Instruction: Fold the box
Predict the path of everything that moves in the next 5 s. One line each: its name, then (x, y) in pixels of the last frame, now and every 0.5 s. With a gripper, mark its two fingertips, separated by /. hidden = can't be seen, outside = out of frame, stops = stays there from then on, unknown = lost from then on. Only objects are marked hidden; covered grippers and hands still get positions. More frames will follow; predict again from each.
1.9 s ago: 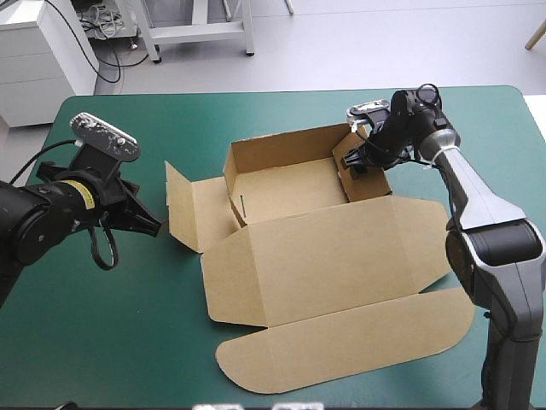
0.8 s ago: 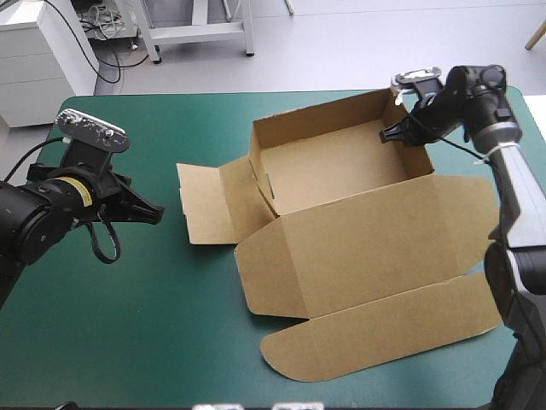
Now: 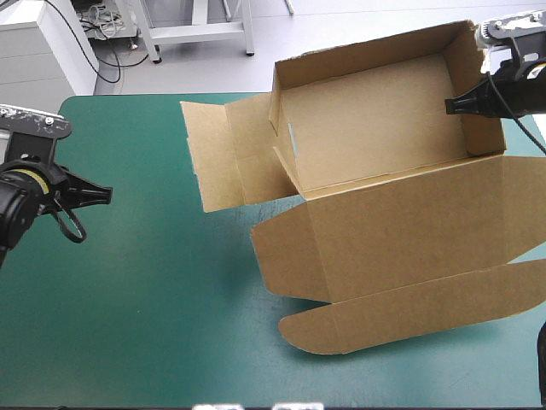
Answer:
brown cardboard box: (388, 186) (372, 184) (359, 183) (345, 182) (347, 184) (351, 186) (352, 181) (347, 170) (340, 157) (333, 143) (329, 138)
left gripper: (61, 175)/(89, 196) (75, 205)/(94, 218) (110, 193)/(123, 205) (145, 182)/(153, 191) (182, 164)/(187, 172) (219, 146)/(222, 151) (233, 145)/(236, 149) (231, 136)/(241, 142) (223, 123)/(244, 130) (215, 109)/(247, 119) (221, 105)/(238, 111)
right gripper: (474, 110)/(481, 108) (467, 109)/(474, 107) (459, 109)/(465, 106) (450, 108)/(457, 105) (439, 109)/(446, 106) (427, 111)/(434, 108) (427, 106)/(434, 103) (422, 98)/(429, 96) (415, 89)/(422, 87) (408, 81)/(415, 79) (407, 78)/(413, 76)

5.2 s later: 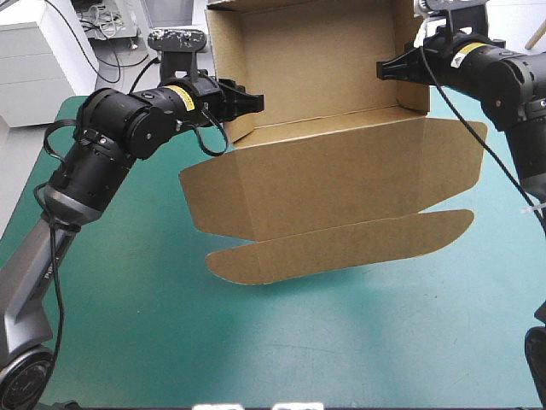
brown cardboard box: (328, 137) (316, 172) (312, 225) (314, 247) (313, 250) (313, 250) (313, 250) (313, 250) (313, 250) (313, 250) (326, 258)
left gripper: (225, 104)/(233, 108) (222, 124)/(229, 126) (227, 152)/(233, 154) (238, 175)/(244, 176) (220, 177)/(257, 183) (194, 160)/(234, 167) (150, 173)/(181, 186) (143, 234)/(166, 258) (148, 266)/(169, 290) (148, 271)/(169, 295) (148, 271)/(169, 295)
right gripper: (407, 78)/(414, 76) (390, 107)/(397, 106) (375, 142)/(381, 141) (366, 164)/(372, 164) (345, 171)/(384, 164) (360, 154)/(400, 147) (377, 141)/(415, 135) (369, 150)/(405, 144) (357, 169)/(391, 163) (362, 174)/(373, 172) (366, 173)/(372, 171)

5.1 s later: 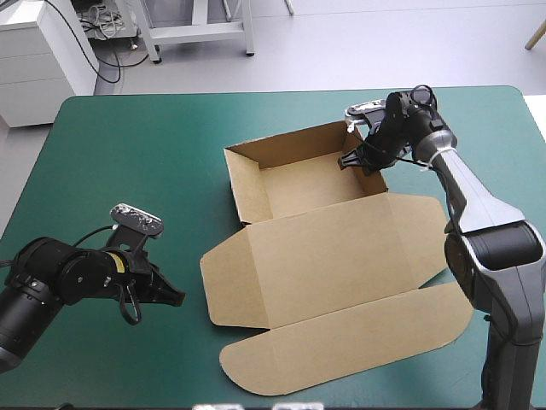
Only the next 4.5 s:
brown cardboard box: (328, 259) (370, 228) (439, 215) (461, 216) stops
left gripper: (148, 271)/(169, 295) (148, 271)/(169, 295) (148, 271)/(169, 295) (149, 270)/(169, 294) (150, 268)/(171, 292) (150, 268)/(170, 293) (143, 276)/(162, 305) (131, 309)/(144, 349) (134, 324)/(147, 365) (136, 336)/(148, 376)
right gripper: (366, 173)/(372, 171) (412, 149)/(417, 147) (505, 148)/(510, 149) (540, 150)/(544, 154) (532, 140)/(544, 148) (503, 110)/(529, 117) (434, 159)/(467, 161) (428, 256)/(459, 245) (427, 323)/(451, 293) (427, 373)/(445, 328)

